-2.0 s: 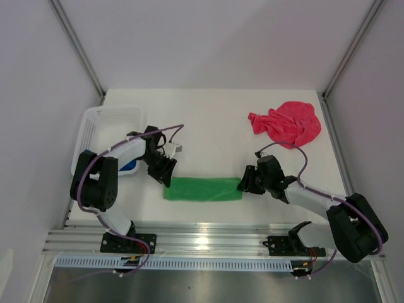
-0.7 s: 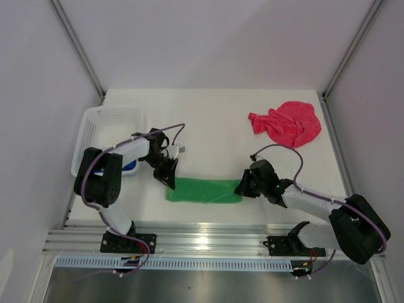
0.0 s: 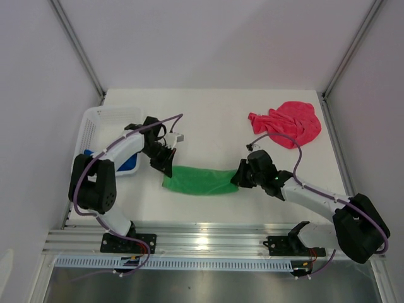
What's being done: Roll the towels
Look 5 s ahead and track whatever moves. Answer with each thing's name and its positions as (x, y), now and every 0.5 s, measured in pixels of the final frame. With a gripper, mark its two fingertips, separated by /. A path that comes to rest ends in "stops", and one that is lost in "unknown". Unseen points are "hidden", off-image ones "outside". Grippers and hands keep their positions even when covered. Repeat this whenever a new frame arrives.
green towel: (201, 181) (207, 186) (211, 188) (215, 189) (217, 190) (217, 189) (212, 186) (204, 177) (178, 150) (142, 132) (116, 136)
robot's left gripper: (171, 176)/(171, 176) (166, 184)/(172, 186) (176, 190)/(183, 192) (178, 180)/(190, 185) (186, 184)/(193, 186) (192, 187)/(192, 187) (189, 186)/(189, 186) (177, 177)/(177, 177) (163, 151)/(163, 151) (116, 133)/(116, 133) (91, 142)/(91, 142)
robot's right gripper: (232, 181)/(233, 181) (237, 189)/(238, 189) (247, 194)/(248, 194) (247, 194)/(248, 195) (247, 195)/(247, 195) (241, 191)/(252, 194) (242, 188)/(242, 188) (233, 176)/(233, 176) (217, 153)/(217, 153) (165, 127)/(165, 127) (130, 133)/(130, 133)

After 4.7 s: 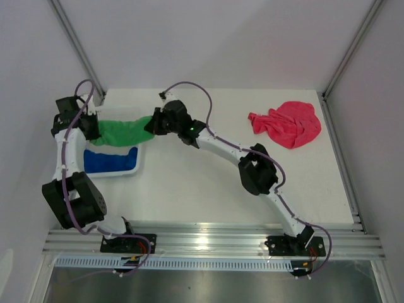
green towel: (122, 132) (113, 138) (108, 142) (106, 143) (104, 143) stops
red towel: (289, 124) (289, 124) (289, 124) (289, 124) (289, 124) (289, 124) (286, 123) (279, 123) (246, 134) (230, 143) (226, 145)
robot's left gripper: (98, 135)/(98, 135) (89, 145)/(89, 145) (86, 143)/(86, 143) (79, 142)/(88, 142) (73, 131)/(84, 132) (102, 124)/(115, 128) (124, 131)/(137, 137) (125, 134)/(139, 140) (130, 139)/(143, 144) (169, 169)/(174, 182) (180, 170)/(180, 184)
robot's right gripper: (146, 129)/(146, 129) (130, 139)/(130, 139) (126, 137)/(134, 136) (129, 134)/(138, 132) (132, 137)/(142, 135) (189, 123)/(199, 123) (259, 118)/(271, 122) (258, 126)/(258, 126) (207, 170)/(207, 170) (231, 165)/(238, 165) (224, 179)/(233, 179)

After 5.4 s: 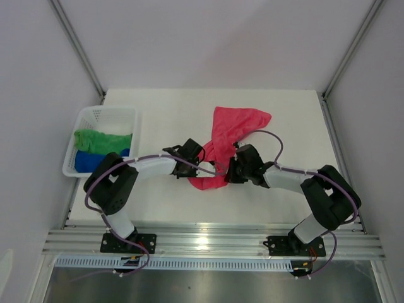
red towel: (225, 145) (226, 146) (234, 143) (215, 145) (173, 149) (167, 158) (172, 167) (173, 167) (173, 167) (175, 168) (183, 172)
robot's left gripper: (185, 171)/(185, 172) (179, 163)/(179, 163) (194, 176)/(196, 188) (169, 135)/(183, 150) (131, 79)/(155, 100) (161, 146)/(171, 163) (165, 132)/(171, 142) (164, 150)/(171, 155) (165, 157)/(165, 157) (162, 139)/(162, 139) (158, 126)/(158, 126)
robot's right gripper: (225, 179)/(226, 179) (231, 165)/(231, 165) (238, 156)/(238, 156) (198, 112)/(198, 112) (169, 74)/(169, 74) (223, 169)/(223, 169) (219, 169)/(219, 169) (219, 171)/(219, 171) (220, 172)/(220, 172) (226, 158)/(226, 158) (238, 125)/(238, 125)

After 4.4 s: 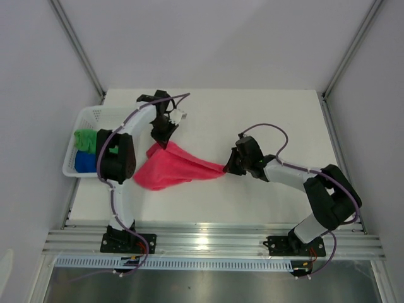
red towel: (173, 167) (181, 171) (189, 175) (188, 172) (186, 164) (185, 163) (184, 163) (184, 163) (184, 163) (184, 162) (195, 143)
robot's left gripper: (165, 148)/(165, 148) (157, 120)/(157, 120) (156, 186)/(156, 186) (155, 186)/(158, 187) (155, 166)/(155, 166) (160, 153)/(160, 153) (159, 157)/(162, 158) (157, 161)/(161, 162) (160, 161)/(160, 161) (161, 157)/(161, 157) (152, 119)/(152, 119)
robot's right gripper: (224, 169)/(224, 169) (240, 117)/(240, 117) (218, 193)/(218, 193) (213, 193)/(213, 193) (222, 177)/(222, 177) (222, 154)/(222, 154) (216, 171)/(216, 171) (215, 172)/(215, 172) (216, 173)/(216, 173) (219, 169)/(219, 169) (245, 116)/(245, 116)

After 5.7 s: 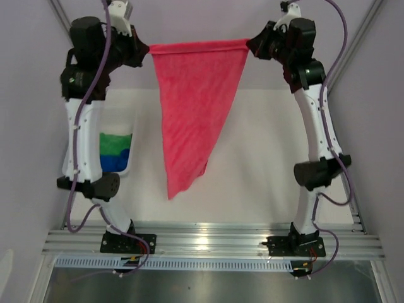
red towel: (194, 104) (269, 80) (245, 106) (197, 151) (186, 179) (186, 179) (186, 179) (187, 162) (192, 118) (197, 121) (196, 79)
robot's left gripper: (147, 47)/(147, 47) (146, 25)/(146, 25) (156, 52)/(173, 59) (169, 91)/(182, 105) (193, 163)/(194, 176) (191, 178)/(191, 188) (191, 185)/(191, 185) (196, 140)/(196, 140) (152, 69)/(152, 69) (163, 74)/(163, 74) (169, 46)/(169, 46)
robot's right gripper: (249, 42)/(249, 42) (284, 6)/(284, 6) (228, 50)/(228, 50) (243, 189)/(243, 189) (246, 198)/(246, 198) (245, 197)/(245, 197) (246, 198)/(246, 198) (245, 151)/(245, 151) (266, 77)/(266, 77) (261, 74)/(261, 74) (248, 47)/(248, 47)

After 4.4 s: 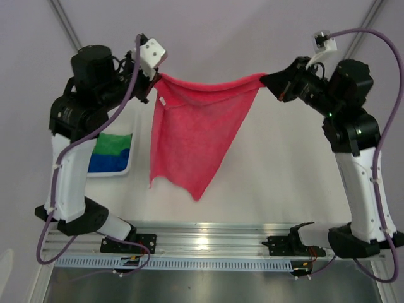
red towel: (197, 126) (196, 84) (199, 76) (198, 117) (195, 129) (195, 130) (195, 130) (195, 131) (195, 131) (197, 136) (193, 164)
robot's left gripper: (161, 75)/(161, 75) (170, 49)/(170, 49) (175, 50)/(175, 50) (175, 133)/(175, 133) (165, 137)/(176, 151) (173, 175)/(173, 186) (176, 165)/(176, 177) (174, 160)/(175, 170) (172, 167)/(173, 167) (171, 167)/(171, 167) (157, 211)/(157, 211)
robot's right gripper: (262, 77)/(262, 77) (247, 49)/(247, 49) (254, 53)/(254, 53) (239, 150)/(239, 150) (231, 156)/(231, 156) (230, 159)/(230, 159) (231, 162)/(231, 162) (231, 161)/(231, 161) (233, 160)/(233, 160) (234, 166)/(234, 166) (233, 205)/(233, 205)

